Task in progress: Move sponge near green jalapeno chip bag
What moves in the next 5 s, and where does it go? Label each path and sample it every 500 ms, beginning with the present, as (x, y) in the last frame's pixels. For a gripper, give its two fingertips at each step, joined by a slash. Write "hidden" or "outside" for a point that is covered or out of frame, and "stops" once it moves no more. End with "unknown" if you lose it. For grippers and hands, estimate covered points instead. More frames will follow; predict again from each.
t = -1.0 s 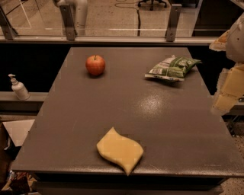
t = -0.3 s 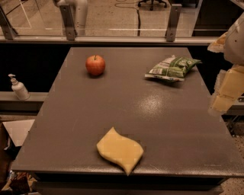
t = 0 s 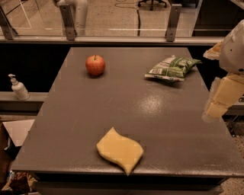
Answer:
robot gripper: (204, 55)/(205, 119) (196, 72)/(197, 136) (181, 88)/(182, 152) (167, 100)/(167, 165) (156, 110)/(156, 182) (147, 117)/(147, 193) (146, 117)/(144, 193) (145, 117)/(140, 193) (141, 118)/(130, 193) (132, 127)/(121, 179) (127, 136)/(119, 167)

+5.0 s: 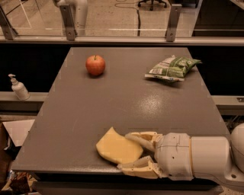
yellow sponge: (120, 150) (135, 135) (143, 124) (149, 115) (155, 106) (160, 97) (165, 88) (170, 81) (175, 80) (177, 80) (178, 81)
green jalapeno chip bag: (173, 69) (173, 69) (173, 69) (173, 69) (173, 69) (175, 67) (177, 65) (179, 63) (181, 61) stops
robot gripper: (127, 136)/(119, 167) (141, 125)/(135, 149) (149, 115)/(144, 136) (154, 107)/(149, 125) (160, 98)/(154, 114) (166, 90)/(159, 104) (171, 82)/(163, 94) (177, 76)/(168, 86) (180, 75)/(172, 85) (185, 74)/(173, 87) (193, 70)/(171, 92)

